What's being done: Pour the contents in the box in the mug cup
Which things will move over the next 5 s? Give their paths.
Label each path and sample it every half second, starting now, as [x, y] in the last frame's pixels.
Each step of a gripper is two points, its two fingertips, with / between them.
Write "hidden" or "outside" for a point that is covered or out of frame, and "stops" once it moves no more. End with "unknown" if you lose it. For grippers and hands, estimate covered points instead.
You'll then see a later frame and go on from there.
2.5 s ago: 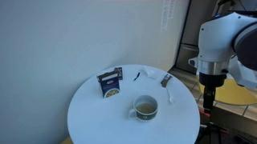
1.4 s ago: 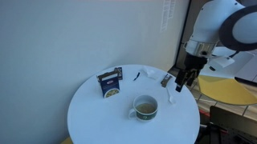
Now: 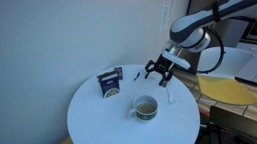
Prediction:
gripper: [159, 85]/[146, 79] [146, 88]/[135, 79] [136, 89]/[128, 78] [134, 89]/[127, 78] [131, 81]/[126, 73] [126, 83]/[123, 76] [125, 87]/[121, 81] [122, 90]/[118, 83] [119, 89]/[115, 82] [118, 92]/[114, 85] [116, 92]/[113, 87]

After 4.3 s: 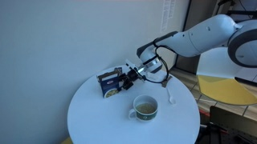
blue pasta box: [109, 84] [109, 84] [108, 84] [109, 82] [118, 77] [139, 69] [157, 66] [161, 68] [158, 74] [156, 80] [155, 83]
gripper: [118, 91]/[115, 84] [117, 92]/[113, 85] [115, 92]/[113, 89] [115, 91]/[113, 88] [123, 84]/[120, 82] [145, 75]/[140, 74] [167, 71]/[160, 71] [167, 72]/[161, 72] [161, 74]/[155, 74] [158, 74]/[152, 74] [156, 75]/[150, 75]

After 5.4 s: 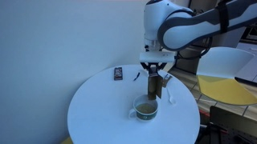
gripper: [155, 74]/[149, 74] [155, 72]/[149, 72] [155, 70]/[148, 71] [153, 70]/[146, 70] [151, 70]/[145, 71] [150, 70]/[143, 70] [149, 69]/[142, 70] [148, 69]/[141, 69] [149, 68]/[142, 69] [154, 69]/[147, 69] [157, 70]/[150, 69]

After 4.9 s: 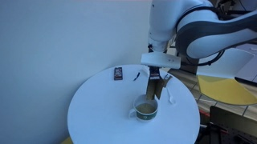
blue pasta box: [155, 81] [154, 78] [151, 71] [144, 67] [136, 68] [129, 72] [125, 71] [122, 70] [118, 76] [115, 81] [113, 84]
gripper: [157, 70]/[150, 69] [158, 69]/[152, 68] [156, 67]/[150, 65] [151, 69]/[145, 66] [144, 72]/[139, 69] [138, 77]/[133, 74] [136, 78]/[132, 75] [129, 78]/[125, 75] [125, 84]/[122, 81] [122, 88]/[119, 85] [121, 92]/[117, 87]

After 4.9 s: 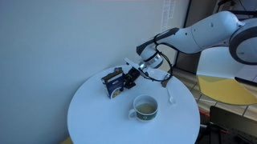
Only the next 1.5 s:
gripper: [121, 91]/[117, 88] [124, 89]/[117, 82] [139, 78]/[130, 71] [158, 67]/[146, 61]

